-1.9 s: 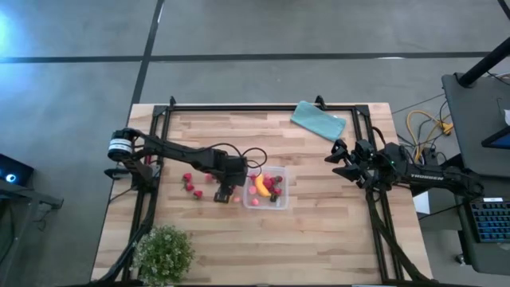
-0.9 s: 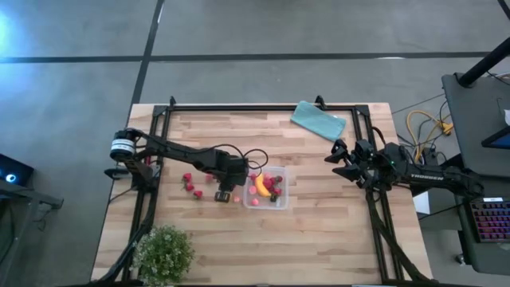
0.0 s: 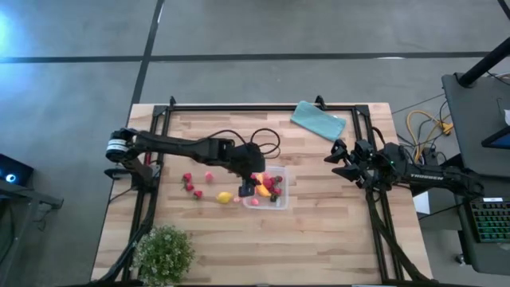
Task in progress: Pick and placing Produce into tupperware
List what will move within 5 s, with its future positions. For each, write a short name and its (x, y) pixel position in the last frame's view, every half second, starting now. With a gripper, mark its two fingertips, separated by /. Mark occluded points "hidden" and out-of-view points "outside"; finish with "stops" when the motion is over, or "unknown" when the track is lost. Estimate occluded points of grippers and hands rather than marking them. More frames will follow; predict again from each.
robot's left gripper: (261, 172)/(261, 183) (238, 186)/(236, 199) (242, 192)/(240, 205) (247, 201)/(245, 213) (247, 197)/(247, 209) (247, 200)/(247, 206) (249, 191)/(249, 196) (266, 187)/(266, 197) (243, 176)/(243, 189) (229, 175)/(228, 187) (228, 182)/(226, 193)

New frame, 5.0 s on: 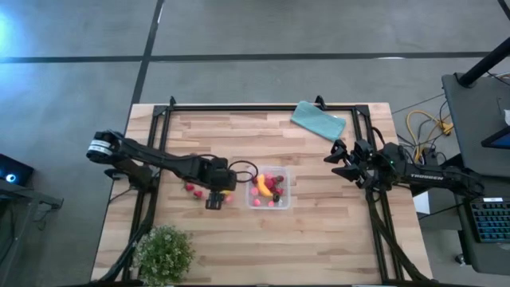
yellow lemon: (223, 192) (223, 192) (223, 192) (223, 192) hidden hidden hidden (255, 190) stops
robot's left gripper: (228, 182)/(226, 193) (225, 185)/(224, 196) (226, 187)/(224, 198) (225, 187)/(224, 197) (251, 179)/(248, 189) (264, 180)/(263, 191) (253, 173)/(252, 188) (235, 192)/(230, 204) (234, 195)/(229, 206) (233, 195)/(229, 206) (234, 198)/(232, 204)

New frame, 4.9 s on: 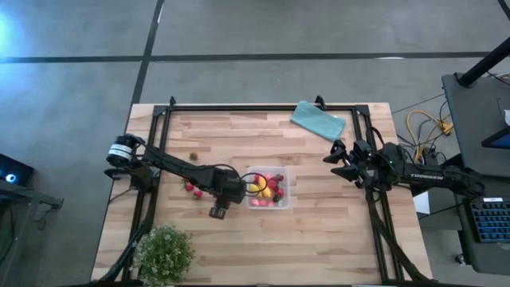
robot's left gripper: (233, 197)/(231, 204) (233, 198)/(231, 203) (255, 186)/(254, 192) (256, 180)/(255, 193) (213, 164)/(218, 176) (204, 167)/(208, 179) (209, 167)/(214, 178) (212, 166)/(217, 178) (212, 165)/(215, 173) stops

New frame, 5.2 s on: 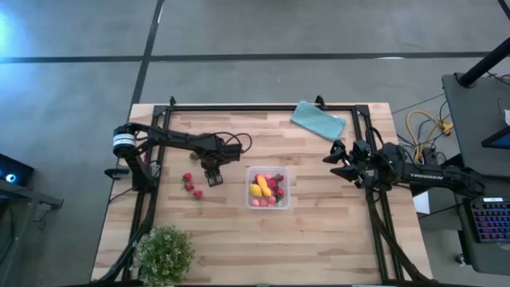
robot's left gripper: (211, 167)/(212, 172) (253, 170)/(253, 175) (267, 188)/(267, 194) (239, 165)/(242, 178) (208, 147)/(217, 156) (189, 151)/(201, 156) (189, 148)/(202, 150) (190, 154)/(202, 156) (193, 155)/(201, 157) (202, 150)/(207, 153) (244, 171)/(246, 176)

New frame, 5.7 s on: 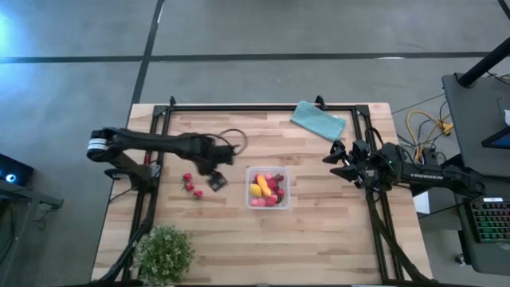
red strawberry: (187, 177) (187, 177) (187, 177) hidden hidden hidden hidden (264, 195) stops
robot's left gripper: (215, 172)/(221, 181) (185, 172)/(194, 178) (184, 173)/(194, 179) (186, 174)/(194, 180) (198, 171)/(203, 175) (249, 170)/(251, 176) (255, 180)/(258, 189) (208, 187)/(204, 200) (201, 191)/(199, 203) (199, 190)/(200, 202) (201, 191)/(201, 198)

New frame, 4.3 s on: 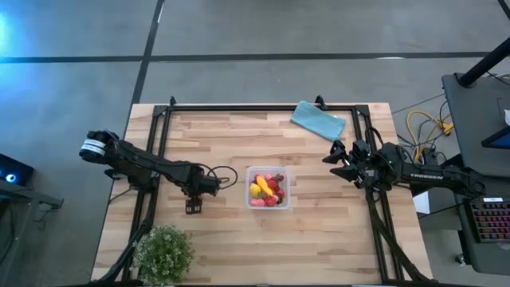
red strawberry: hidden hidden hidden (189, 187) (189, 187) (189, 187) (189, 187) hidden hidden hidden (259, 173)
robot's left gripper: (198, 189)/(198, 202) (200, 190)/(201, 200) (206, 192)/(207, 198) (253, 182)/(251, 190) (261, 184)/(259, 194) (206, 164)/(210, 178) (183, 177)/(188, 190) (189, 180)/(194, 192) (188, 183)/(191, 194) (190, 185)/(192, 191) (247, 172)/(248, 179)

